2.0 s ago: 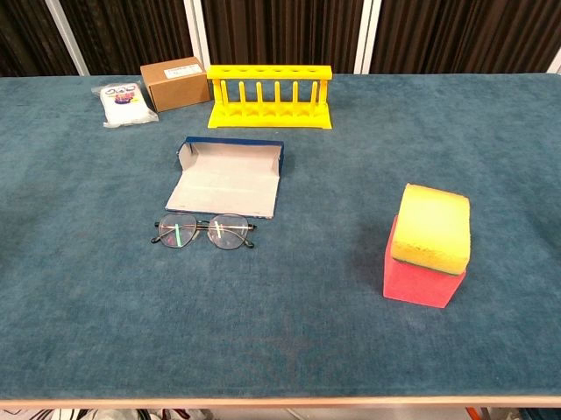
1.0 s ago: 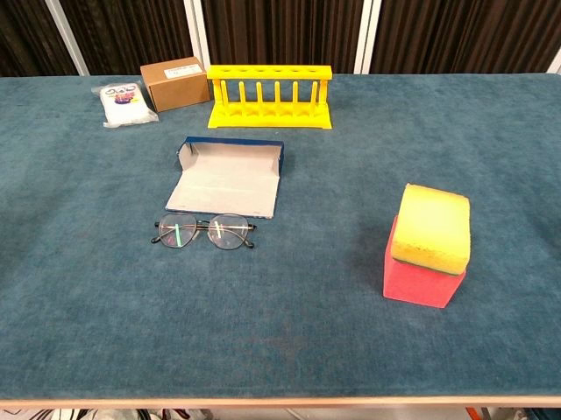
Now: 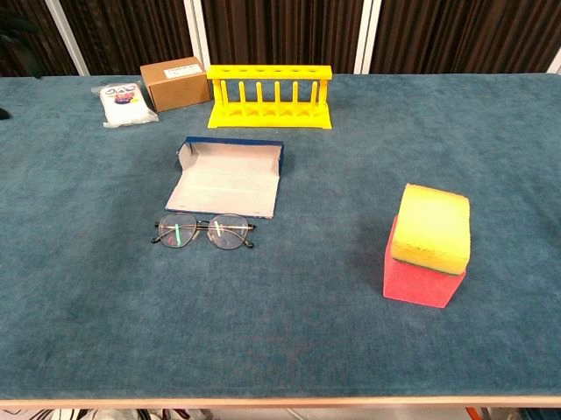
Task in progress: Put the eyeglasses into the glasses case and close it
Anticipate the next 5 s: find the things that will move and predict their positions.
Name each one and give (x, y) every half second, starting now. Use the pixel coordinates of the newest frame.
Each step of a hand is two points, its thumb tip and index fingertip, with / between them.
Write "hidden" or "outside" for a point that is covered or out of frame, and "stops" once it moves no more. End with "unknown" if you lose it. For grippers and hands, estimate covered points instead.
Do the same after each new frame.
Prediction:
wire-rimmed eyeglasses: (203, 231) (203, 231) (203, 231) (203, 231) (203, 231) (203, 231) (202, 230) (200, 228) (198, 226) (197, 221) (199, 203)
five-fingered robot hand: (9, 115)/(39, 77) (131, 152)/(139, 141) (156, 187)/(165, 166) (190, 218)/(199, 195) (204, 228)/(211, 211) (204, 228)/(208, 217) (204, 226)/(204, 220) (204, 224)/(202, 219) (201, 221)/(201, 218) (200, 215)/(201, 212) (200, 198)/(202, 195)

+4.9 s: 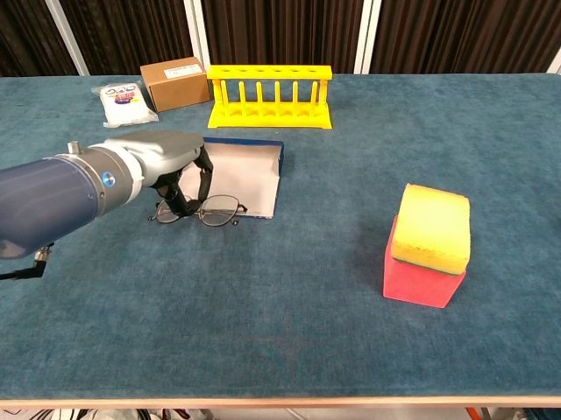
wire-rimmed eyeglasses: (197, 210) (210, 163) (217, 161) (229, 168) (231, 166) (230, 165) (228, 160) (225, 159) (228, 163) stops
five-fingered robot hand: (199, 205)/(201, 201) (209, 160)/(212, 157) (216, 160)/(219, 156) (228, 168)/(232, 164) (230, 168)/(234, 164) (230, 166)/(233, 162) (228, 161)/(230, 157) (224, 159)/(227, 155) (238, 158)/(238, 147) (231, 147)/(243, 107) (223, 175)/(240, 134)

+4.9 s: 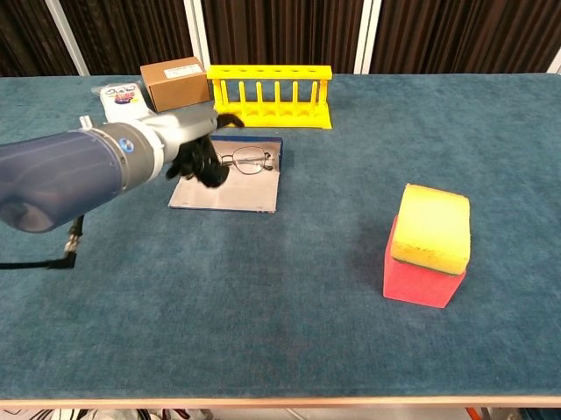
five-fingered robot hand: (225, 169)/(243, 126) (218, 193)/(233, 157) (220, 191)/(232, 152) (223, 196)/(234, 159) (226, 199)/(236, 162) (224, 195)/(231, 158) (218, 196)/(226, 159) (218, 196)/(226, 160) (214, 191)/(221, 155) (211, 186)/(218, 151) (210, 182)/(218, 146)

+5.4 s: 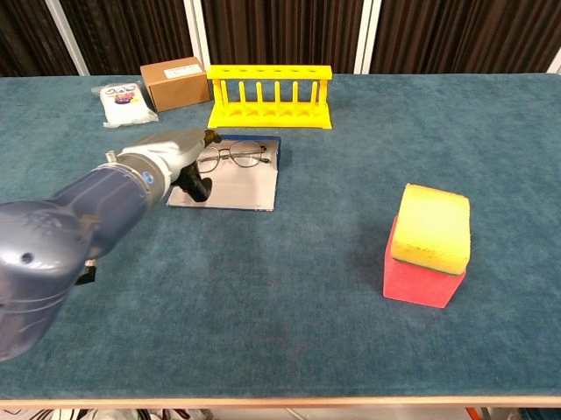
five-fingered robot hand: (208, 181)/(219, 143) (182, 199)/(197, 159) (164, 213)/(181, 173) (167, 213)/(184, 174) (167, 209)/(183, 172) (167, 203)/(179, 170) (167, 193)/(183, 154) (178, 219)/(200, 152) (200, 218)/(222, 152) (205, 217)/(229, 153) (205, 218)/(231, 154)

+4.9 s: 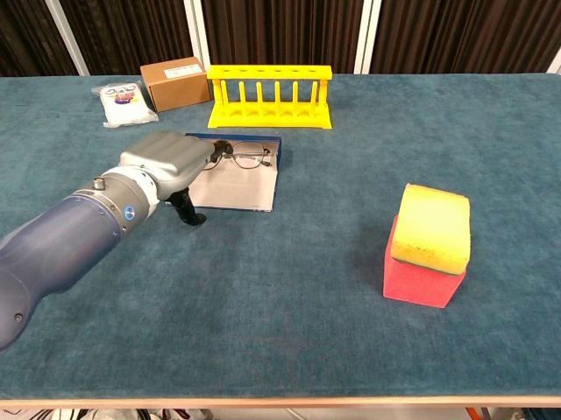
blue glasses case: (225, 172) (225, 172) (225, 172) (226, 171) (229, 165) (232, 157) (233, 153) stops
five-fingered robot hand: (205, 218)/(231, 154) (204, 214)/(230, 153) (205, 210)/(229, 156) (207, 210)/(230, 159) (209, 201)/(230, 160) (211, 186)/(228, 161) (216, 177)/(226, 164) (216, 168)/(220, 161) (214, 160)/(219, 154) (215, 159)/(219, 152) (211, 160)/(214, 153)

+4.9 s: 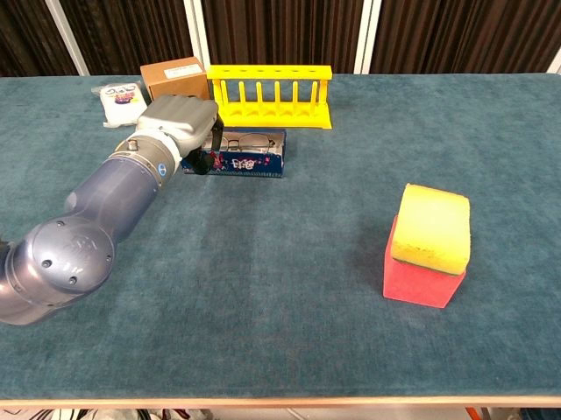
wire-rimmed eyeglasses: (232, 147) (232, 148) (215, 160) (208, 166) (223, 164) (224, 163) hidden hidden hidden hidden hidden
blue glasses case: (234, 152) (233, 153) (214, 164) (204, 170) (221, 163) (222, 158) (222, 158) (222, 164) stops
five-fingered robot hand: (211, 159)/(215, 152) (209, 163)/(213, 156) (176, 164)/(181, 156) (174, 160)/(180, 152) (196, 148)/(200, 140) (199, 141)/(202, 133) (202, 143)/(207, 134) (201, 138)/(213, 88) (183, 146)/(207, 87) (188, 161)/(218, 105) (204, 164)/(231, 119)

